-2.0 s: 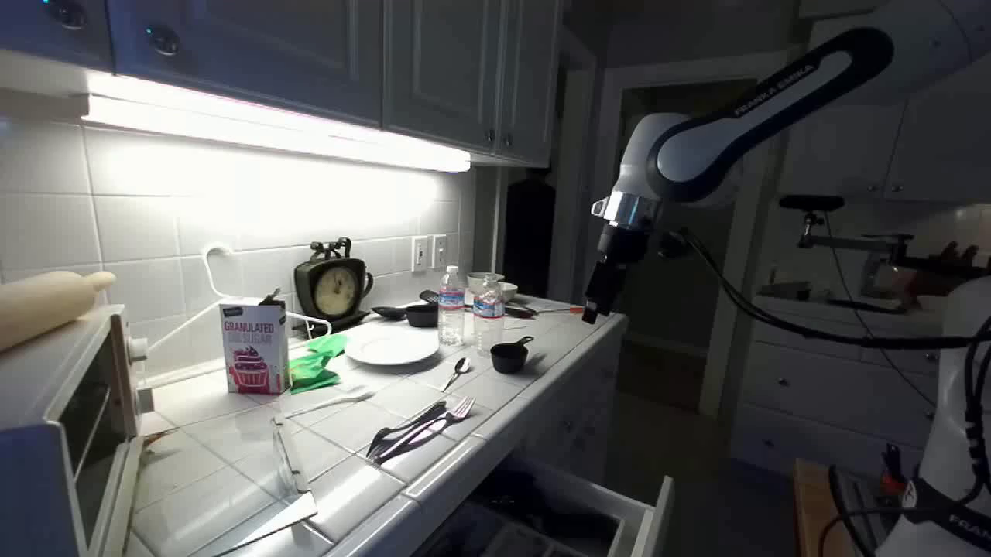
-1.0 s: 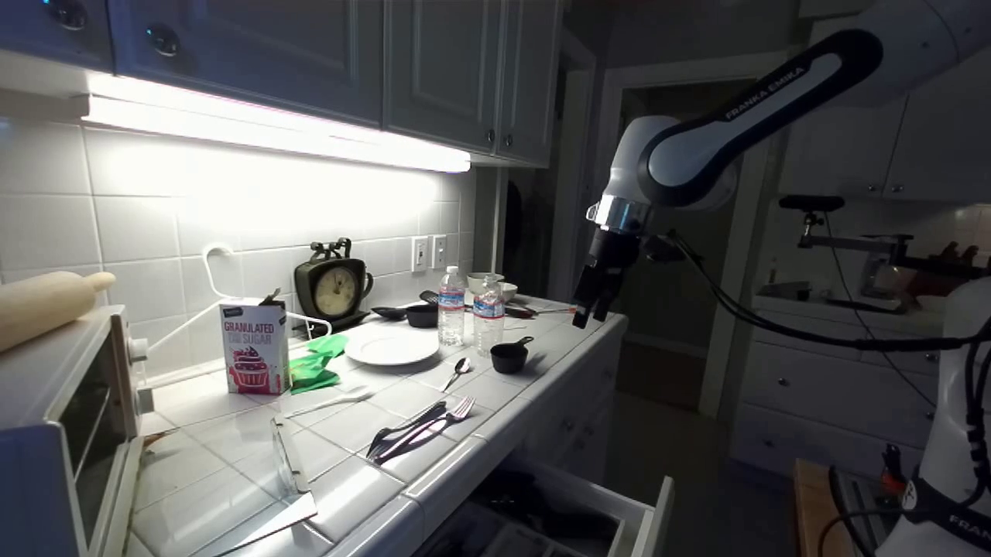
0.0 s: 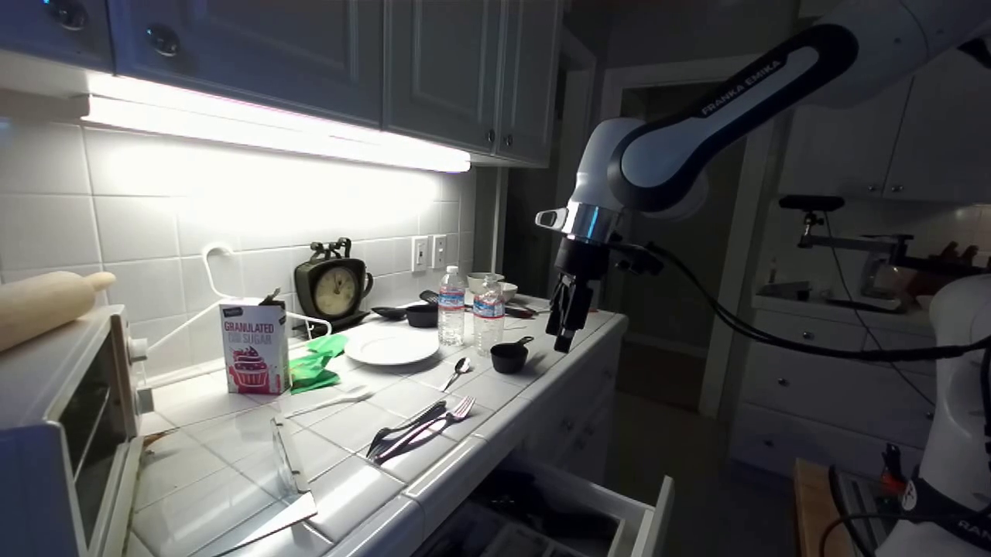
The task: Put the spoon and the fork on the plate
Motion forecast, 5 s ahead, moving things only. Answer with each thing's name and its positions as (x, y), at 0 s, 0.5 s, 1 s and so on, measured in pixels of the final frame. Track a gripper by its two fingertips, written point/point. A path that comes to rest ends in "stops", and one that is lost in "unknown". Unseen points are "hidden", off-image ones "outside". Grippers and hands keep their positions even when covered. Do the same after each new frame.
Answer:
gripper: (551, 334)/(560, 350) (548, 333)/(562, 350) (530, 339)/(554, 360) (495, 352)/(523, 376) (474, 369)/(507, 399) (467, 381)/(497, 413) (469, 383)/(495, 413) (461, 385)/(485, 413) (458, 391)/(483, 420) (464, 396)/(489, 422) (471, 400)/(498, 423)

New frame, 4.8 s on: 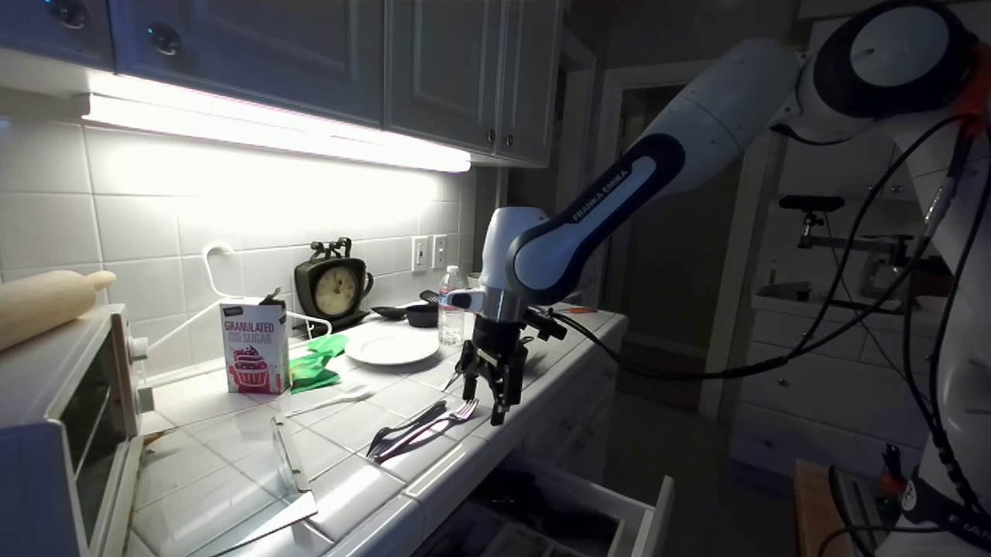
purple metallic fork: (432, 427) (434, 429) (434, 429) (434, 429) (434, 429) (436, 433) (437, 434) (437, 401) (441, 367) (444, 343) (443, 340)
gripper: (469, 399)/(495, 422) (474, 402)/(502, 424) (456, 391)/(482, 415) (445, 402)/(474, 428) (439, 413)/(465, 439) (443, 426)/(454, 437) (446, 431)/(449, 434) (446, 406)/(448, 408) (456, 360)/(457, 362) (454, 343)/(456, 346) (454, 340)/(455, 343)

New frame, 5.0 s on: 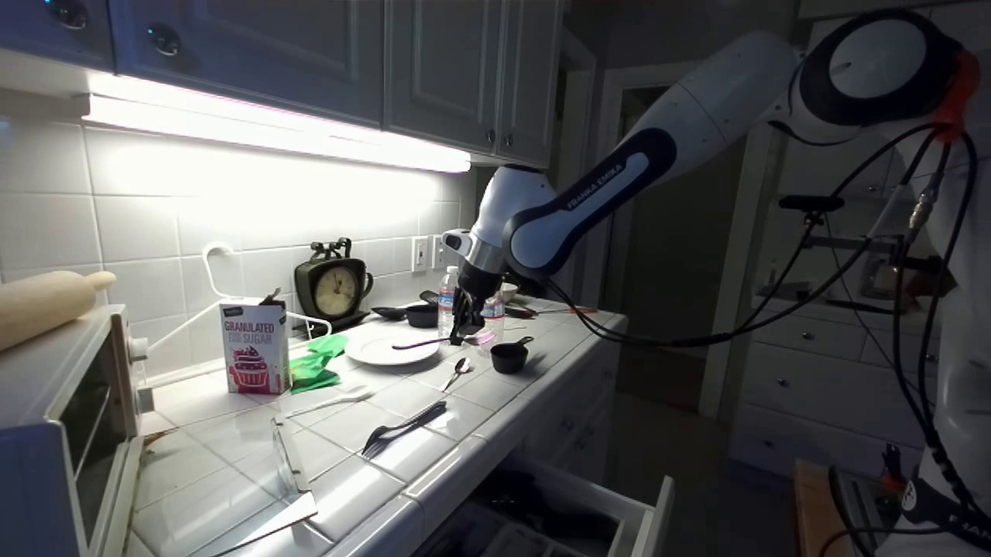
purple metallic fork: (443, 340) (442, 340) (441, 339) (431, 342) (419, 345) (405, 345) (398, 348) (394, 350) stops
gripper: (454, 340)/(455, 343) (453, 340)/(453, 343) (453, 340)/(454, 342) (446, 342)/(446, 345) (432, 346)/(432, 348) (419, 348)/(419, 350) (412, 350)/(412, 352) (408, 352)/(408, 354) (406, 349)/(405, 355) (405, 344)/(403, 355) (402, 328)/(398, 350)

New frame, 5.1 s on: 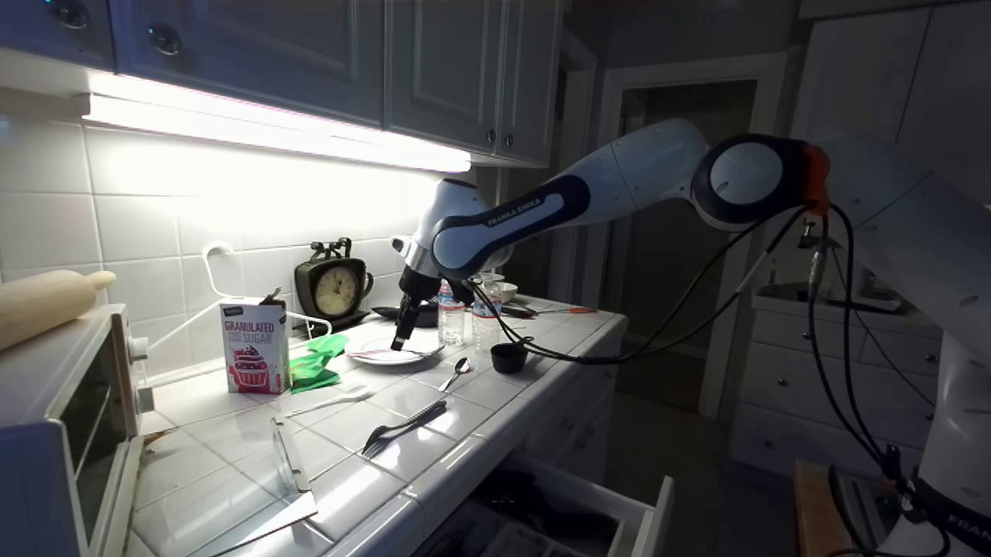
dark silver fork: (403, 425) (403, 425) (403, 425) (403, 425) (403, 425) (403, 426) (403, 426) (404, 427) (403, 424) (401, 416) (397, 387)
gripper: (400, 326)/(397, 348) (403, 332)/(405, 350) (417, 349)/(427, 366) (431, 363)/(446, 380) (434, 375)/(452, 393) (431, 383)/(455, 402) (427, 390)/(453, 410) (432, 404)/(447, 415) (438, 410)/(439, 410) (439, 407)/(440, 408) (432, 387)/(433, 388)

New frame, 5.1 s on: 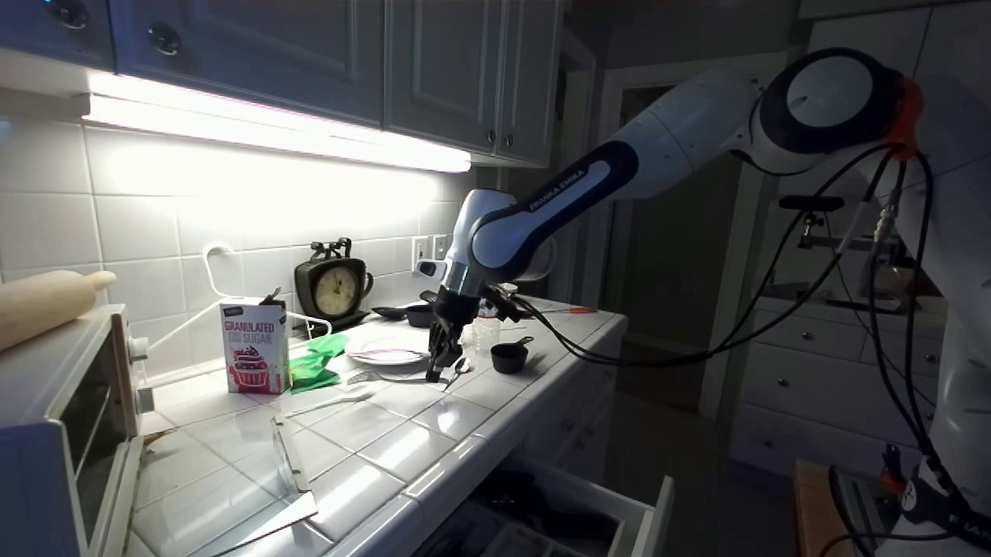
dark silver fork: (396, 379) (401, 348) (399, 341) (394, 347) (388, 350) (386, 351) (384, 352) stops
gripper: (432, 379)/(432, 380) (434, 351)/(434, 352) (431, 346)/(431, 347) (426, 350)/(426, 351) (419, 352)/(419, 353) (416, 353)/(416, 354) (416, 353)/(416, 355) (415, 347)/(417, 359) (415, 339)/(418, 360) (420, 328)/(421, 352) (433, 324)/(431, 346)

